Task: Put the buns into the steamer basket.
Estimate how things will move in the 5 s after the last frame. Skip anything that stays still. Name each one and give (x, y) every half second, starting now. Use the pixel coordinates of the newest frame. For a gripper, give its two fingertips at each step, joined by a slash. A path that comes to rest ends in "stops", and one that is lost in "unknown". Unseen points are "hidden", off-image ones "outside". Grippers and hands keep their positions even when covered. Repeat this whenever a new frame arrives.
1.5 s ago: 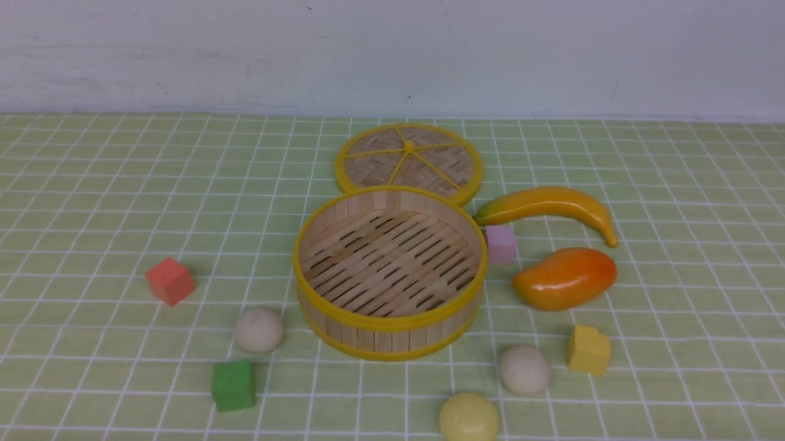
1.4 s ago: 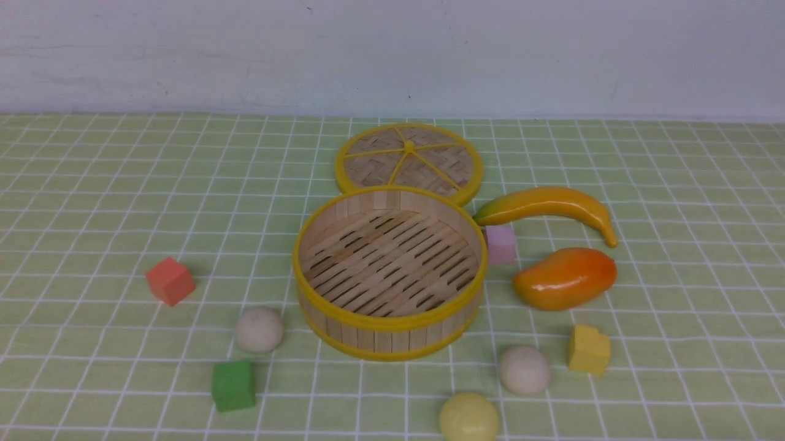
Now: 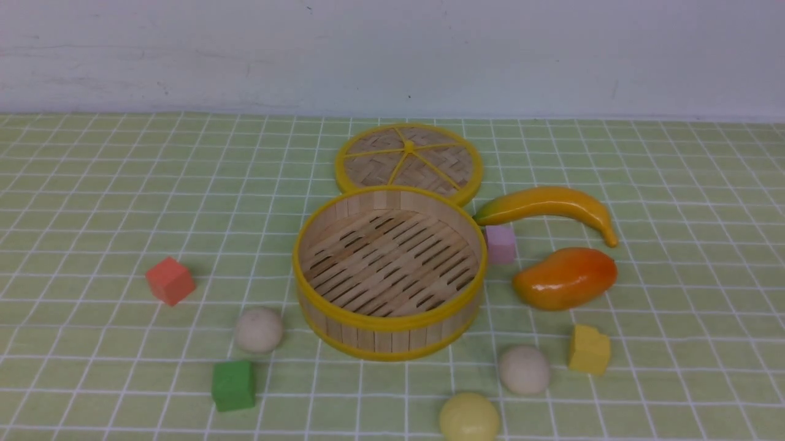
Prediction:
white bun: (525, 370) (525, 370) (525, 370) (526, 372) (512, 327) (488, 251) (428, 222) (430, 262) stops
robot's right gripper: outside (620, 314)/(646, 306) (527, 358)/(549, 348) (516, 366)/(537, 355) (524, 362)/(525, 361) (491, 235)/(493, 234) (431, 211)/(433, 210) (418, 241)/(442, 233) (463, 291)/(495, 280) (459, 387)/(480, 376) (452, 419)/(472, 409)

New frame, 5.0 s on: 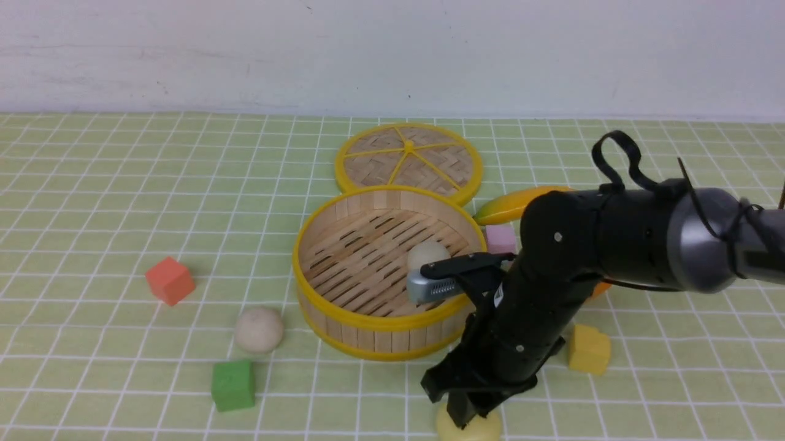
yellow bun: (469, 423) (429, 340) (395, 274) (383, 280) (370, 285) stops
robot's right gripper: (452, 419)/(472, 409) (460, 410)/(462, 410) (387, 244)/(388, 243) (367, 271)/(375, 269) (380, 277)/(406, 267) (532, 206)/(532, 206) (681, 349)/(681, 349) outside outside outside outside

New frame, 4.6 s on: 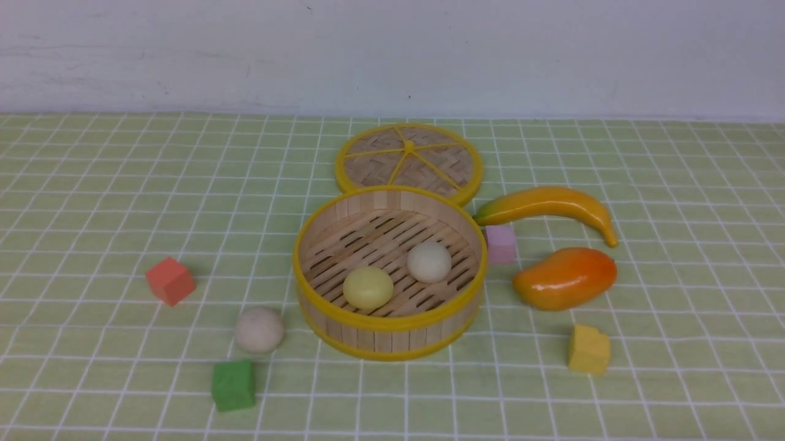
robot's left gripper: outside outside outside outside outside outside outside (144, 289)/(169, 275) (245, 286)/(270, 284) (253, 311)/(277, 311) (258, 322)/(279, 322)

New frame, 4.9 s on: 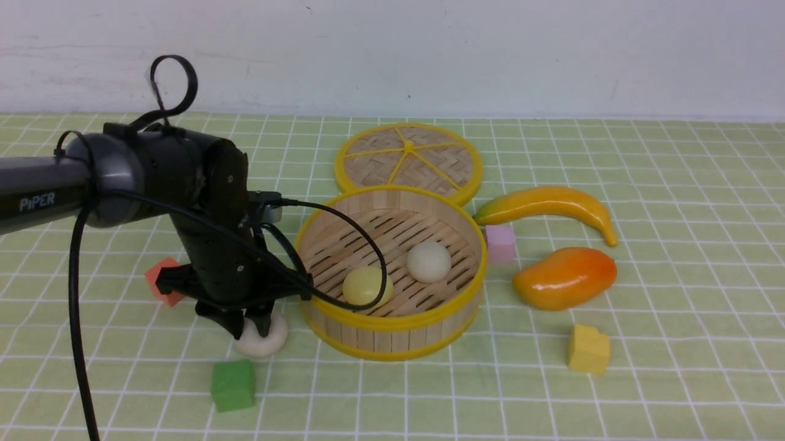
white bun: (260, 333) (259, 334) (259, 287) (309, 221) (336, 244) stops
robot's left gripper: (258, 320)/(281, 320) (268, 324)/(268, 324) (268, 277)/(268, 277) (340, 190)/(340, 190) (338, 237)/(357, 231) (236, 81)/(298, 61) outside outside outside outside outside

